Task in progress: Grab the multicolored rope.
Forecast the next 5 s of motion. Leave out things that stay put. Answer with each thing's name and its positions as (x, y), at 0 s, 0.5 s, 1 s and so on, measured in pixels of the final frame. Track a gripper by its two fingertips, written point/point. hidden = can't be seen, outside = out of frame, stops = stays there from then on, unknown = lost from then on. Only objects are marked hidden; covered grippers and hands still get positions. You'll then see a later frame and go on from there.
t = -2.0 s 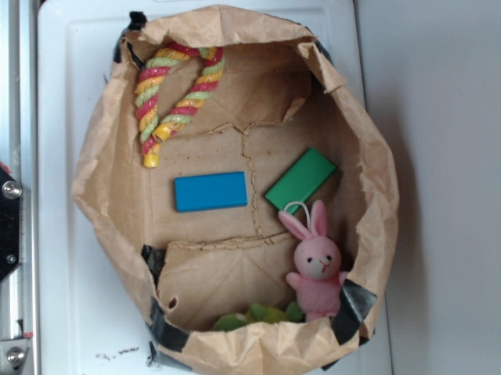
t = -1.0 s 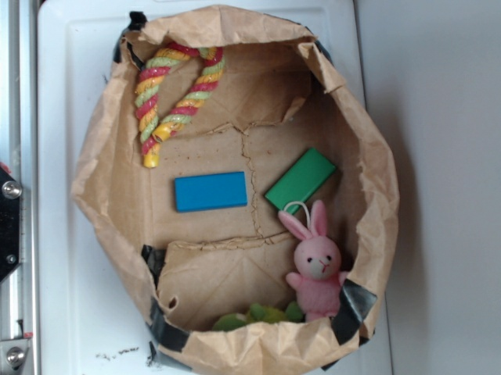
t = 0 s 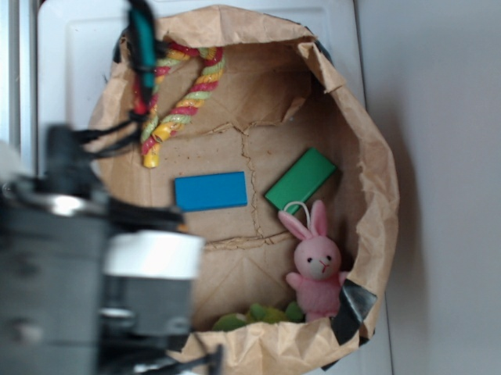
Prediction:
robot gripper: (106, 254)/(106, 332) (190, 195)/(190, 280) (219, 176)/(230, 249) (234, 166)/(259, 224) (238, 146)/(268, 195) (238, 129)/(270, 170) (234, 129)/(265, 170) (229, 128)/(261, 170) (230, 123)/(263, 165) (235, 109)/(271, 151) (239, 102)/(277, 141)

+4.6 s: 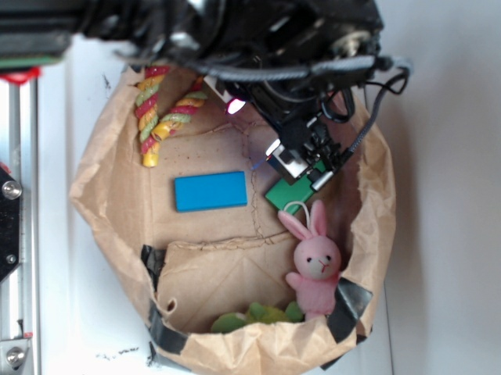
robot gripper: (236, 106)/(272, 148) (240, 101)/(278, 140) (244, 96)/(283, 131) (249, 90)/(288, 122) (200, 94)/(237, 130) (194, 84)/(234, 119) (193, 84)/(233, 117) (193, 85)/(232, 120) (193, 90)/(231, 126) (193, 90)/(232, 124) (195, 88)/(235, 121)

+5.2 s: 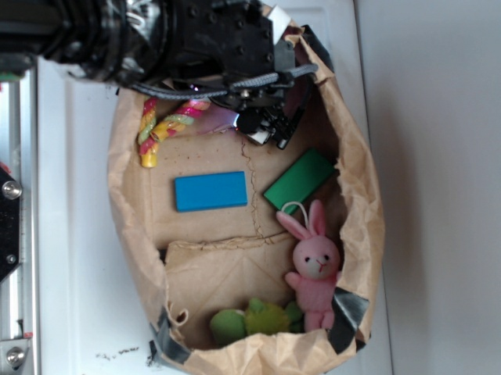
multicolored twisted rope: (177, 99) (179, 96) (181, 93) (187, 92) (198, 94) (202, 95) (193, 91) (178, 79) (146, 84) (146, 87) (146, 89)
robot gripper: (196, 87)/(236, 120) (198, 87)/(239, 118) (201, 86)/(242, 115) (209, 86)/(246, 112) (222, 92)/(250, 106) (229, 94)/(249, 102) (217, 84)/(231, 90) (194, 58)/(205, 67) (133, 69)/(146, 80) (131, 79)/(144, 89) (141, 110)/(153, 123)

